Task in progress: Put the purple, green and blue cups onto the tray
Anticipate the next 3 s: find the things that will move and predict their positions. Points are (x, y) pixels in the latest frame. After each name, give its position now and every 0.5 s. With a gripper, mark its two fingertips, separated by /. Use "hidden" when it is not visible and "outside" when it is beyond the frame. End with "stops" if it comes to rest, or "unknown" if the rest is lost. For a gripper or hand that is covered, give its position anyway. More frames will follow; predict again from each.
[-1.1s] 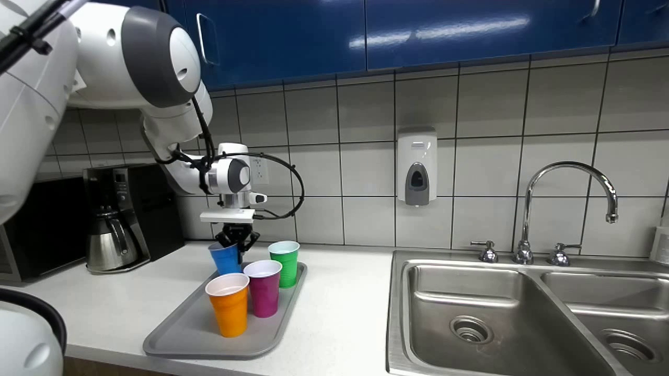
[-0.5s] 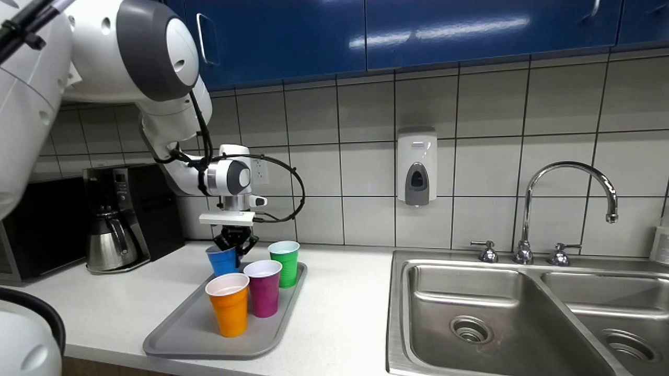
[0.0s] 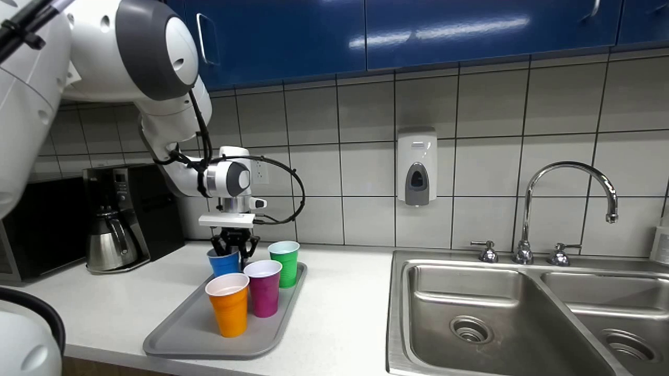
gripper: (243, 269)/(231, 269) (249, 256)/(221, 257) (250, 239)/(219, 241) (251, 242)/(219, 247) (258, 244)/(225, 249) (264, 245)/(230, 248) (264, 248)/(230, 250)

